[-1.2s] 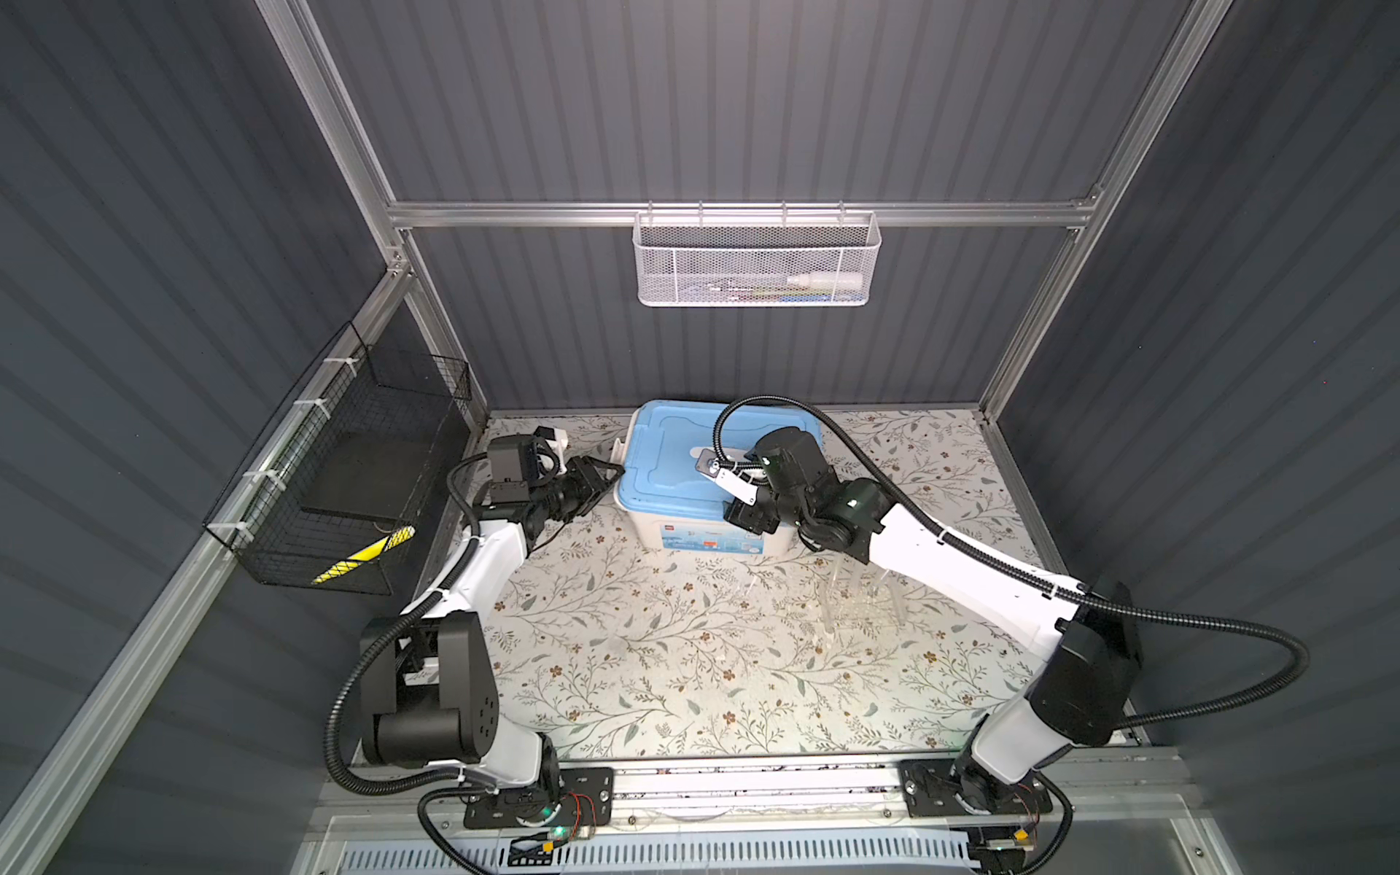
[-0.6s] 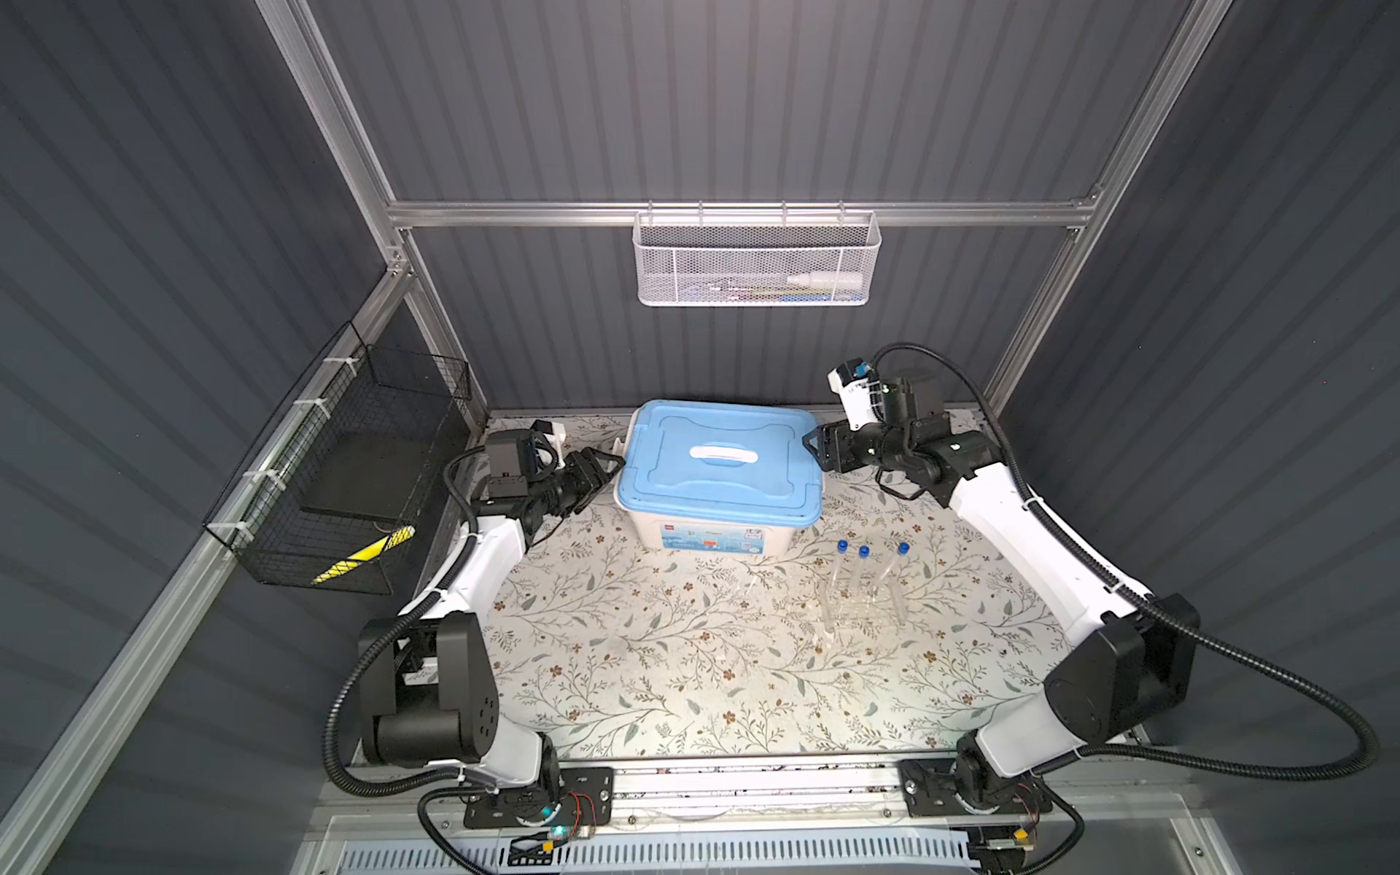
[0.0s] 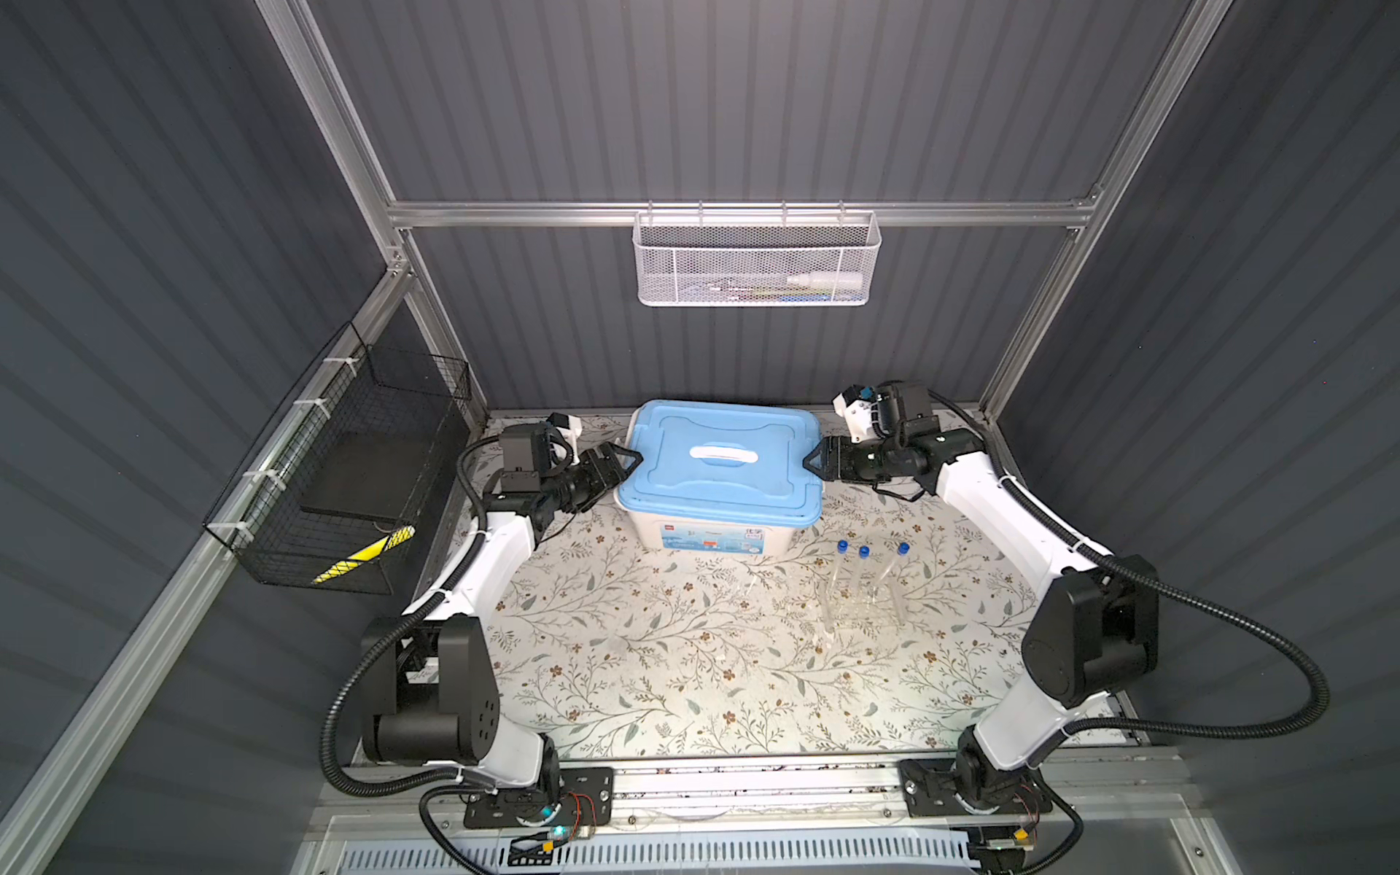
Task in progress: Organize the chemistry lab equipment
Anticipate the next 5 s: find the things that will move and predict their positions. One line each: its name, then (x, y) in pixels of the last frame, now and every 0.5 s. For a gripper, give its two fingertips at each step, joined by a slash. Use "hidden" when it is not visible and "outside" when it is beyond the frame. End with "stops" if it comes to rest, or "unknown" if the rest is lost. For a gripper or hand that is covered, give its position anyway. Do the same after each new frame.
right gripper: (803, 457)/(805, 466) (797, 455)/(800, 462) (792, 453)/(797, 460) (797, 453)/(801, 462) (807, 445)/(810, 454) (798, 450)/(803, 458) (797, 445)/(801, 452) (795, 440)/(799, 447) stops

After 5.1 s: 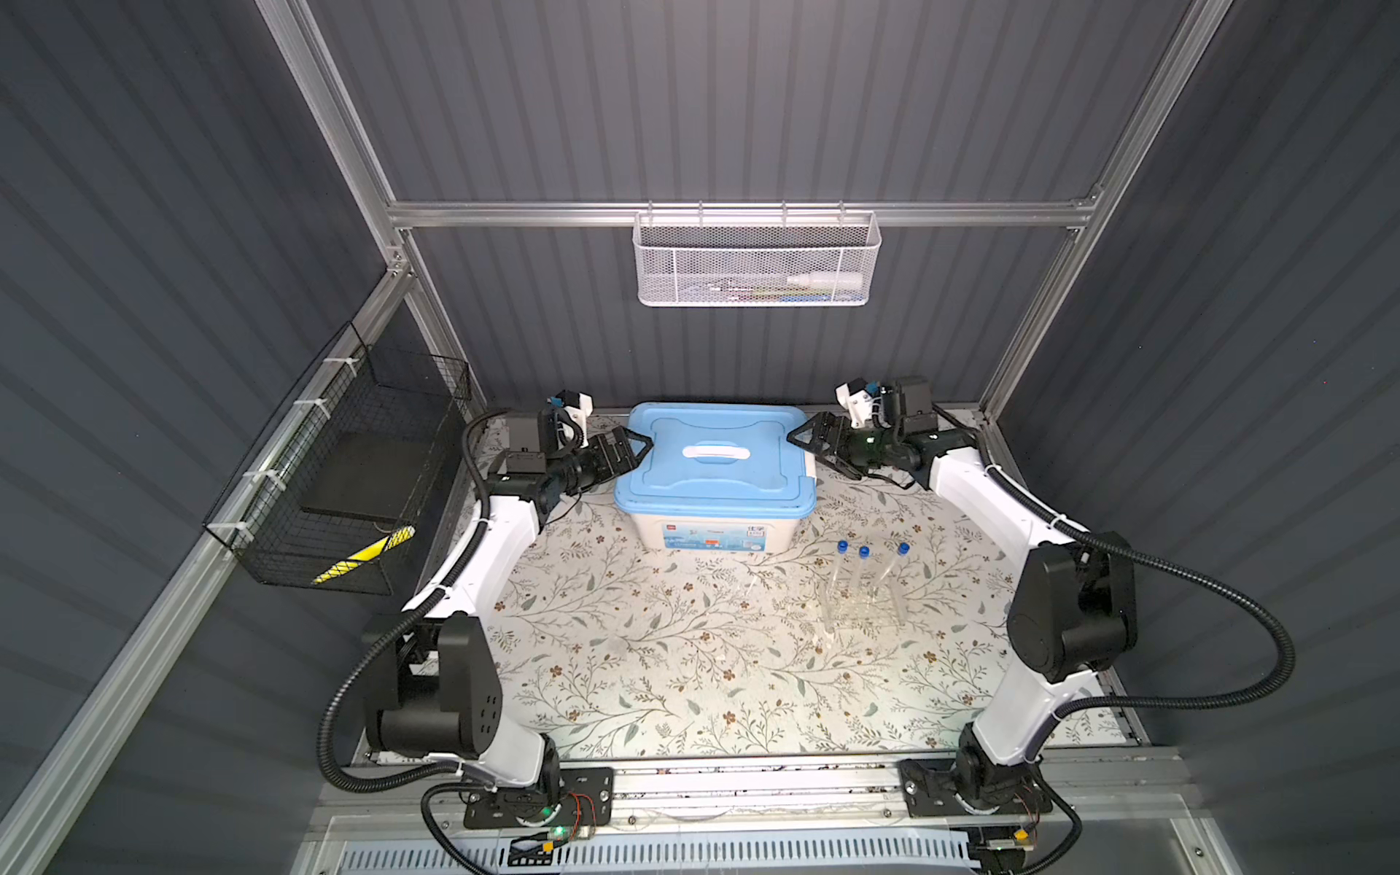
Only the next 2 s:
left gripper: (652, 440)/(647, 448) (608, 448)/(610, 469) (574, 500)/(582, 528) (570, 522)/(579, 551) (575, 531)/(584, 559)
right gripper: (787, 433)/(792, 442) (866, 442)/(869, 459) (919, 503)/(912, 528) (924, 518)/(915, 544) (916, 520)/(910, 546)

